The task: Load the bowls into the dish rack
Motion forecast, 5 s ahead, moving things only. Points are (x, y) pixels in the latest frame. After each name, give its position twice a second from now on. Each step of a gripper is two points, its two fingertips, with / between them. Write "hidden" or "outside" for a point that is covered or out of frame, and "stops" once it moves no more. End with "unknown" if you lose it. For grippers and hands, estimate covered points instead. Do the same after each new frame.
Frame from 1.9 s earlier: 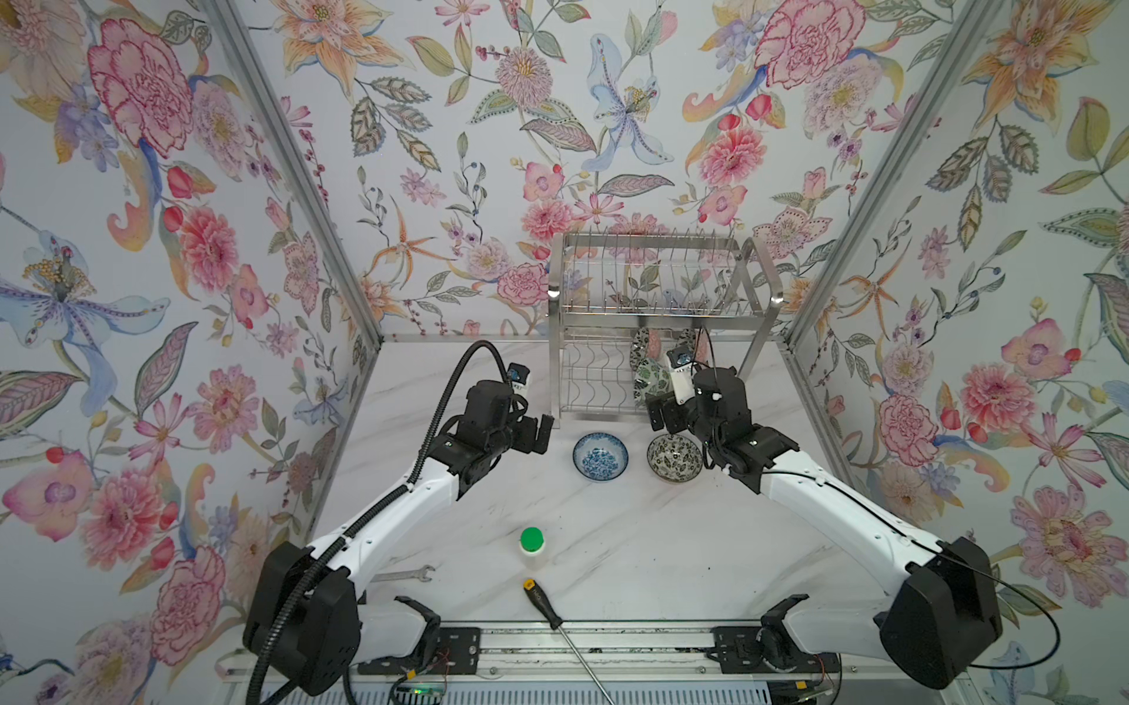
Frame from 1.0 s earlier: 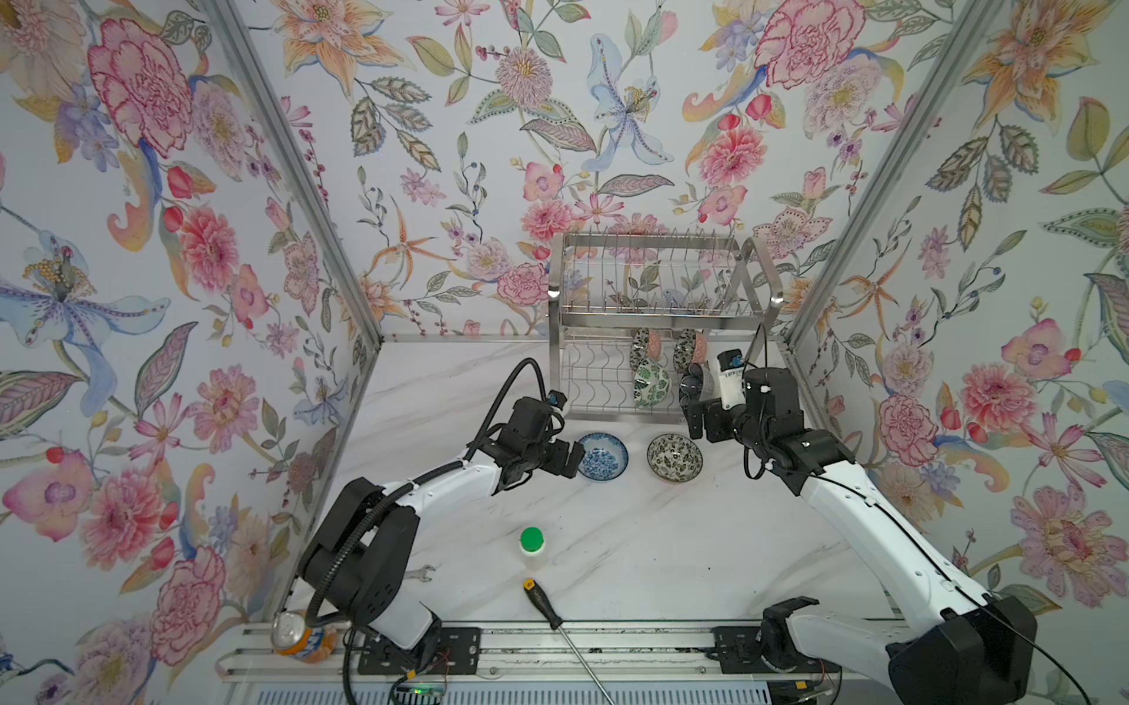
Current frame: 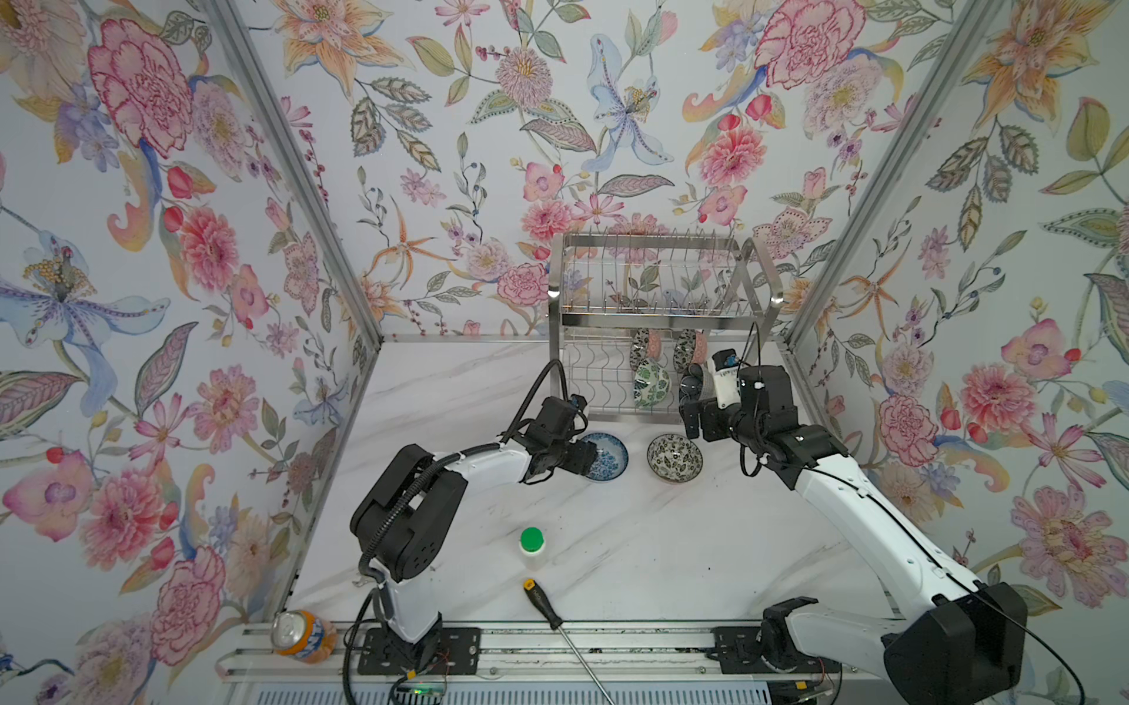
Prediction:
blue patterned bowl: (600, 456) (600, 456) (603, 460) (597, 431) (602, 412) (605, 406) (610, 404) (610, 398) (602, 400) (602, 382) hidden
robot's left gripper: (570, 447)/(597, 457) (577, 453)/(589, 457) (582, 450)/(584, 451) (572, 414)/(575, 415) (578, 398)/(580, 398) (582, 392)/(585, 393) (587, 387)/(589, 388) (518, 362)/(564, 377) (503, 374)/(549, 387) stops
robot's right gripper: (681, 409)/(726, 400) (681, 409)/(726, 400) (681, 409)/(726, 400) (650, 412)/(692, 399) (616, 410)/(648, 399) (616, 403)/(631, 399) (627, 395)/(630, 395) (628, 392)/(631, 392) (623, 387)/(626, 385) (624, 369)/(627, 366) (625, 351)/(627, 349)

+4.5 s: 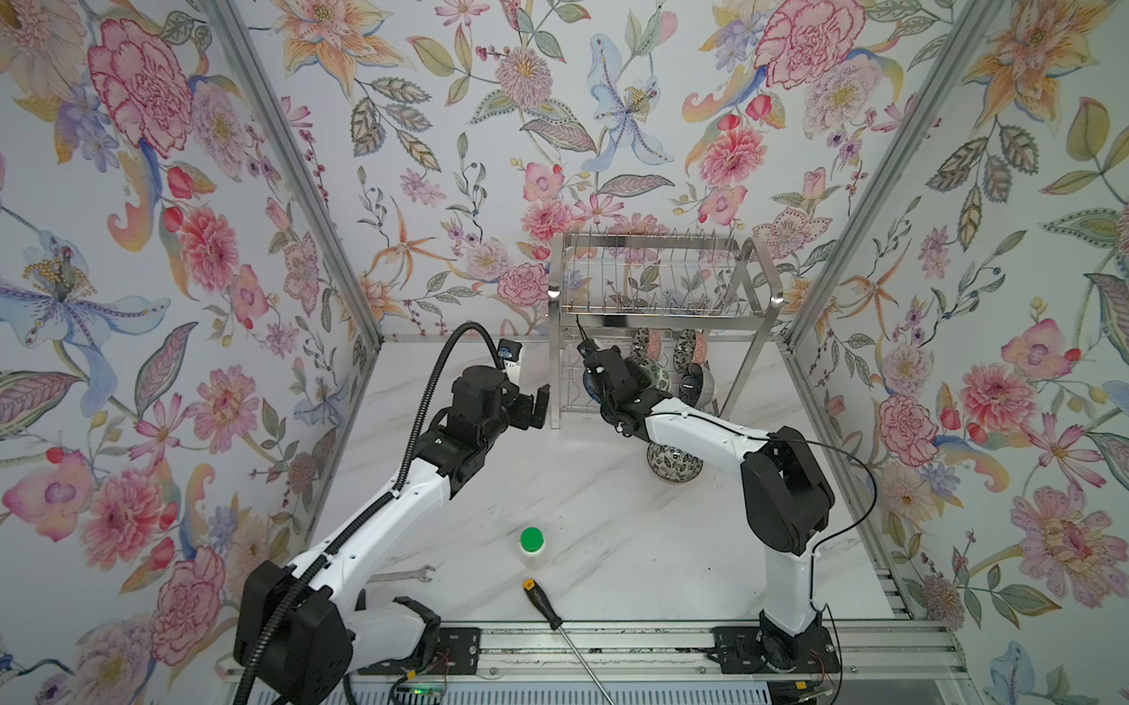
robot's right gripper: (624, 369)/(627, 366) (625, 351)/(627, 349) (631, 340)/(633, 338) (634, 330)/(637, 328) (630, 330)/(633, 328) (627, 335)/(629, 333) stops

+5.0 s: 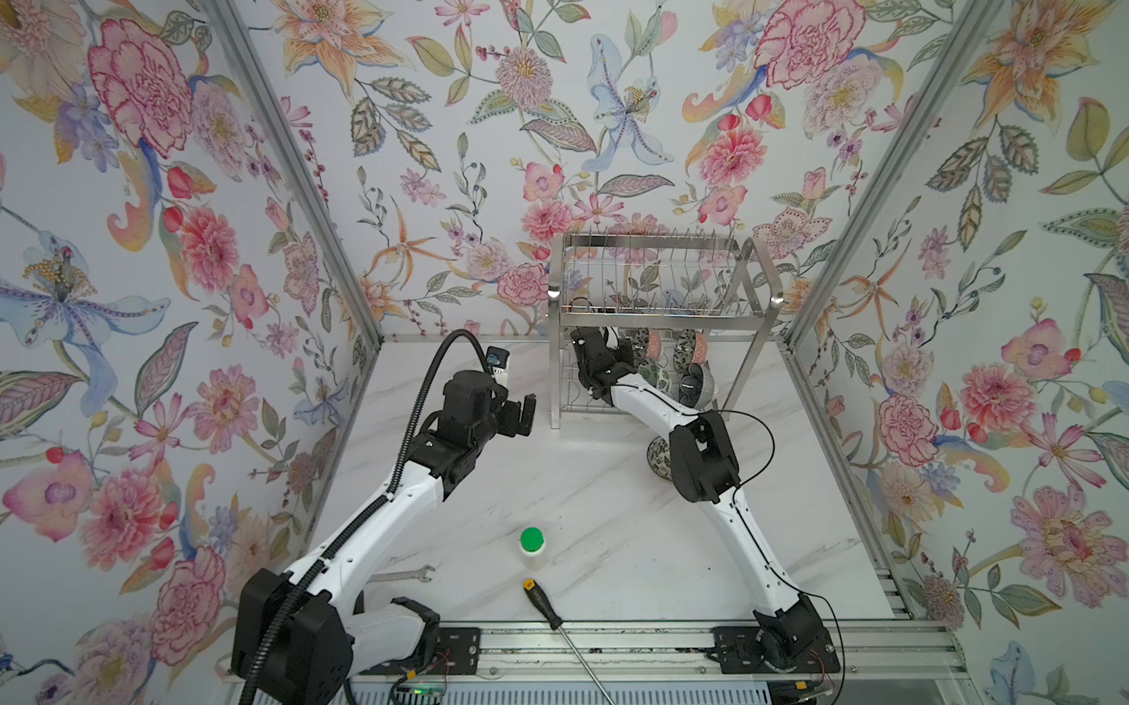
robot's right gripper: (624, 340)/(627, 340) (623, 338)/(627, 338) (619, 336)/(622, 336) (617, 334)/(620, 334) (614, 333)/(618, 333) (610, 334)/(615, 333) (606, 337)/(612, 335) (593, 341)/(603, 338) (585, 336)/(600, 333) (578, 339)/(607, 331) (582, 353)/(620, 339)

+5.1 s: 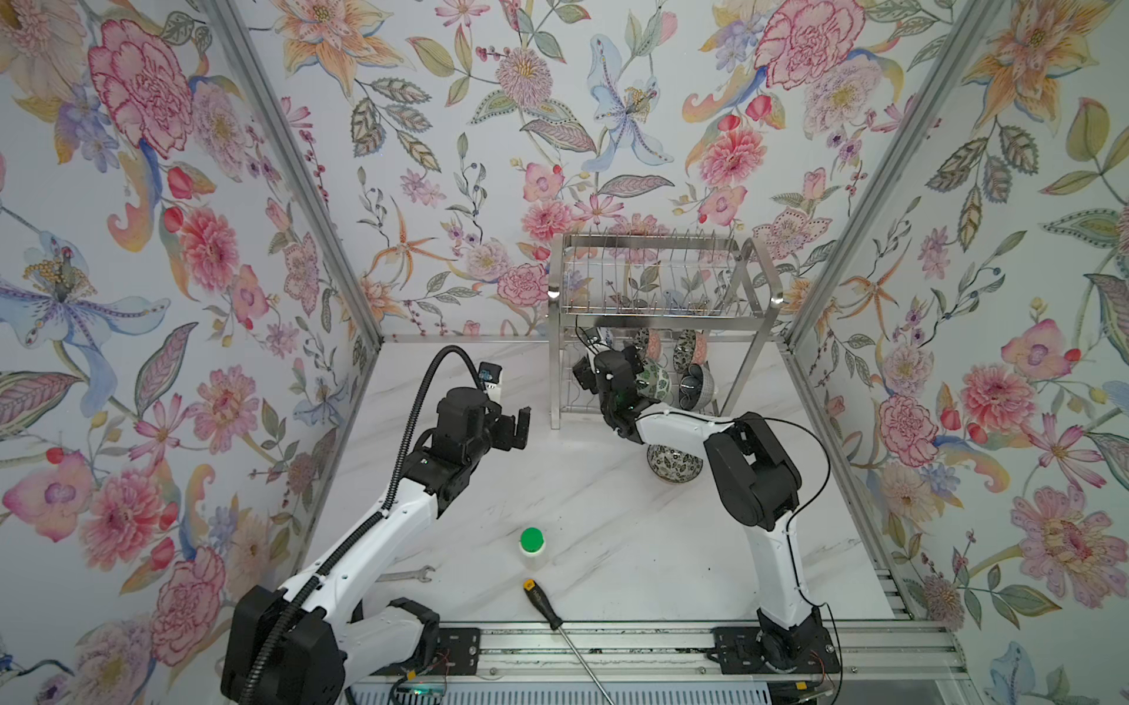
black floral bowl with pink outside: (674, 456) (674, 456) (674, 456) (674, 456) (674, 456) (676, 456) (676, 456) (673, 456) (654, 449) (631, 428) (612, 402)
robot's left gripper: (482, 400)/(528, 410) (486, 393)/(532, 403) (541, 404)/(582, 425) (610, 440)/(644, 464) (634, 443)/(669, 462) (647, 442)/(674, 454) (650, 445)/(665, 452) (655, 440)/(657, 441) (638, 442)/(640, 443) (596, 391)/(598, 392) (589, 384)/(591, 385)
robot's right gripper: (586, 357)/(624, 342) (594, 371)/(631, 348) (673, 390)/(718, 374) (690, 406)/(737, 394) (690, 414)/(736, 401) (690, 416)/(736, 403) (690, 417)/(735, 404) (692, 418)/(738, 405) (689, 415)/(733, 400) (646, 420)/(684, 401) (626, 399)/(657, 393)

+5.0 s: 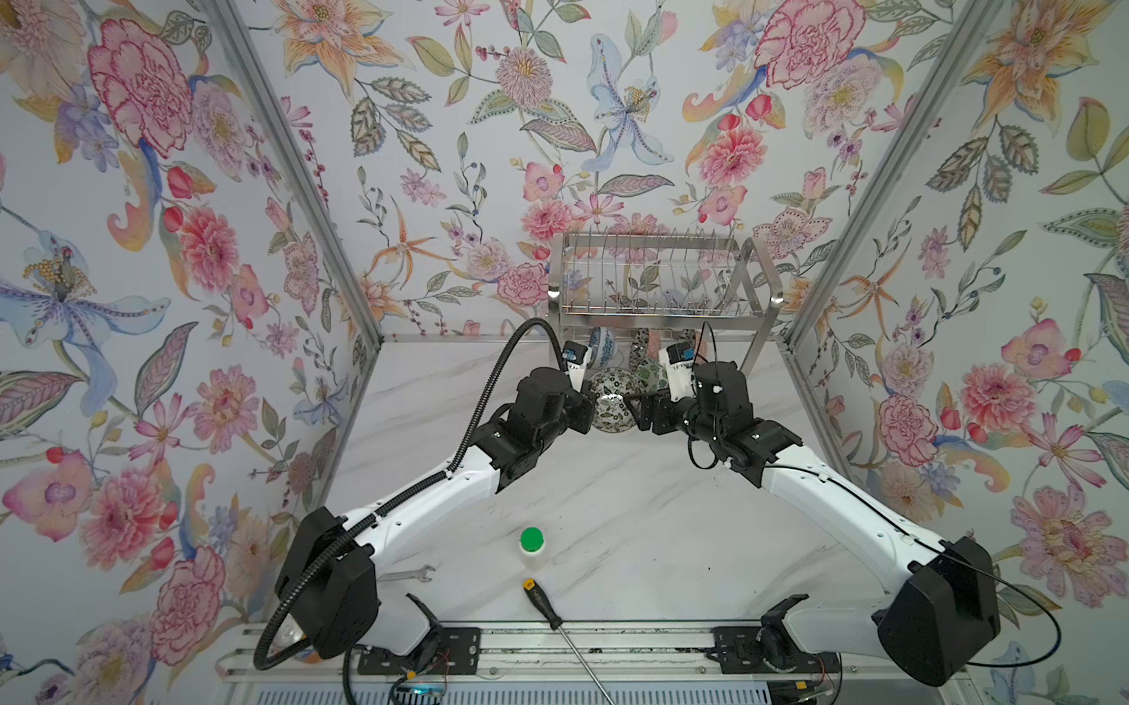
robot's left gripper: (589, 384)/(591, 385) (588, 383)/(591, 384) (573, 373)/(595, 382) (506, 367)/(554, 379) (493, 382)/(540, 393) (486, 385)/(533, 395) stops
robot's right gripper: (626, 399)/(657, 393) (626, 389)/(639, 387) (627, 391)/(630, 391) (634, 375)/(638, 375) (637, 379)/(641, 378) (627, 367)/(631, 365) (622, 362)/(625, 361) stops

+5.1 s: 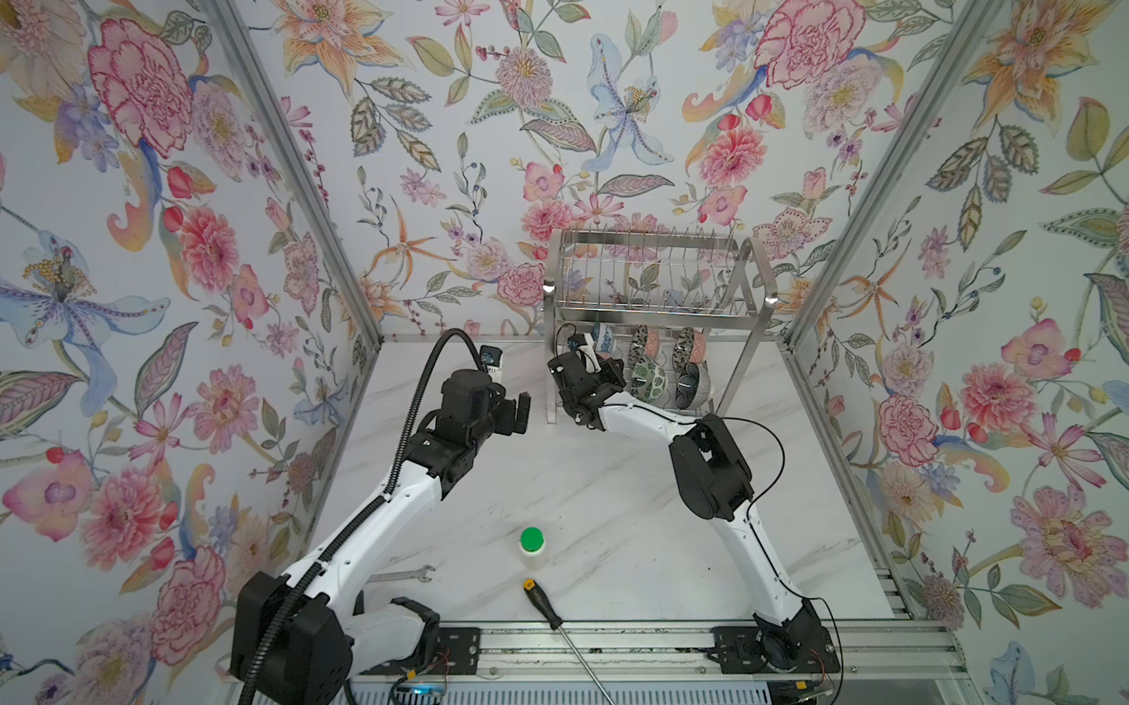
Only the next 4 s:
robot's left gripper: (478, 387)/(526, 396) (478, 387)/(525, 396) (479, 387)/(526, 397) (480, 387)/(527, 397) (480, 388)/(527, 397) (468, 394)/(517, 403) (423, 427)/(472, 426) (395, 446)/(443, 439) (395, 436)/(442, 429)
robot's right gripper: (617, 364)/(620, 362) (610, 367)/(616, 364) (603, 371)/(614, 365) (595, 370)/(616, 359) (583, 383)/(621, 364) (611, 393)/(654, 373) (721, 427)/(771, 430) (739, 439)/(786, 447) (727, 435)/(772, 440)

